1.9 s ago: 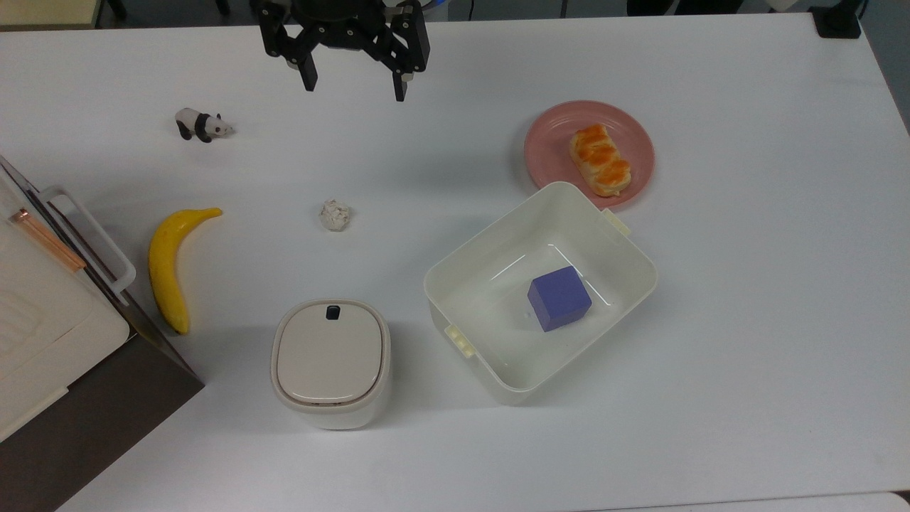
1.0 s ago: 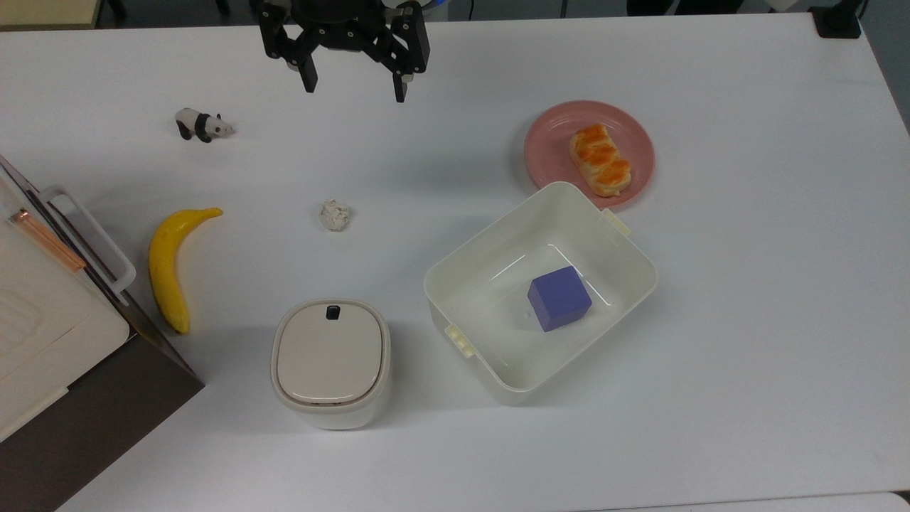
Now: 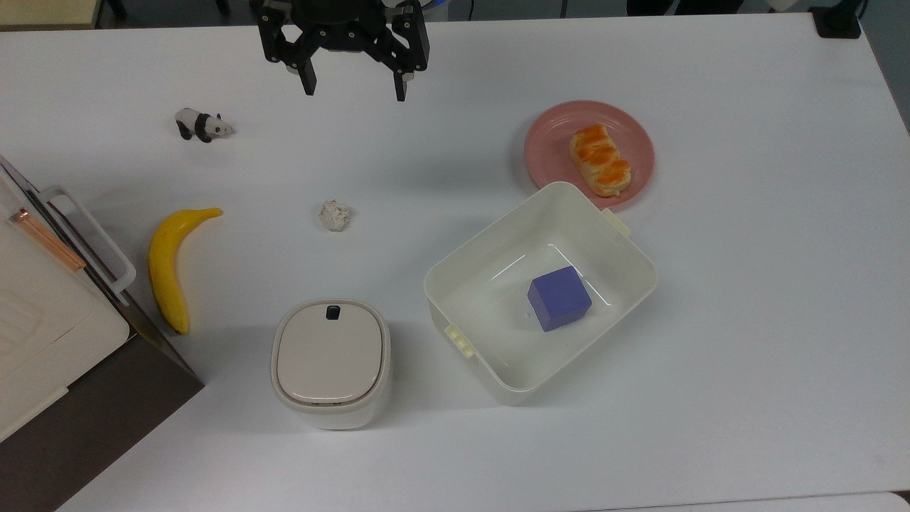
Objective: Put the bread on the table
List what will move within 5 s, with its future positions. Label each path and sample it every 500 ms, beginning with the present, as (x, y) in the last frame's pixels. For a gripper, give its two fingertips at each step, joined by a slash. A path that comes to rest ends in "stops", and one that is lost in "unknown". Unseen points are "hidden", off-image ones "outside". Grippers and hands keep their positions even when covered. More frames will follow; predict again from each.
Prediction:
toasted bread roll: (600, 159) (600, 159) (600, 159) (600, 159) (600, 159) (600, 159) (600, 160) (601, 161) (601, 162) (595, 165) (576, 168)
gripper: (315, 88)/(398, 94) (330, 92)/(411, 94) (469, 110)/(534, 97) (533, 115)/(590, 101) (555, 157)/(605, 153) (561, 156)/(611, 151) (578, 148)/(627, 141) (588, 144)/(635, 135) (572, 156)/(616, 147) (585, 158)/(594, 156) (569, 158)/(577, 157)

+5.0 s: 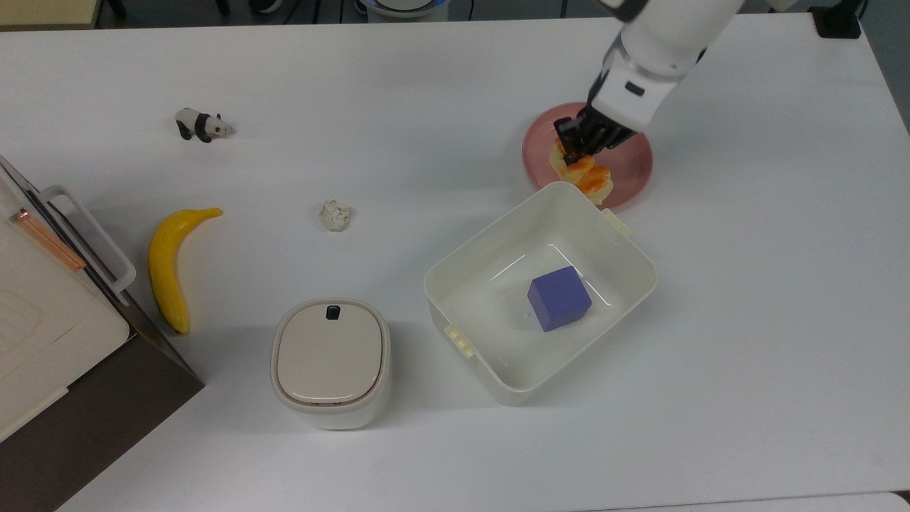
toasted bread roll: (580, 171) (528, 137) (455, 139) (408, 198) (411, 223) (378, 210) stops
gripper: (571, 163)/(578, 162) (549, 84)/(555, 83) (431, 123)/(438, 122) (402, 192)/(409, 192) (399, 206)/(412, 205) (372, 203)/(433, 199) (349, 177)/(421, 175) (317, 139)/(397, 140) (312, 102)/(391, 115) (306, 99)/(385, 114) (297, 85)/(380, 93)

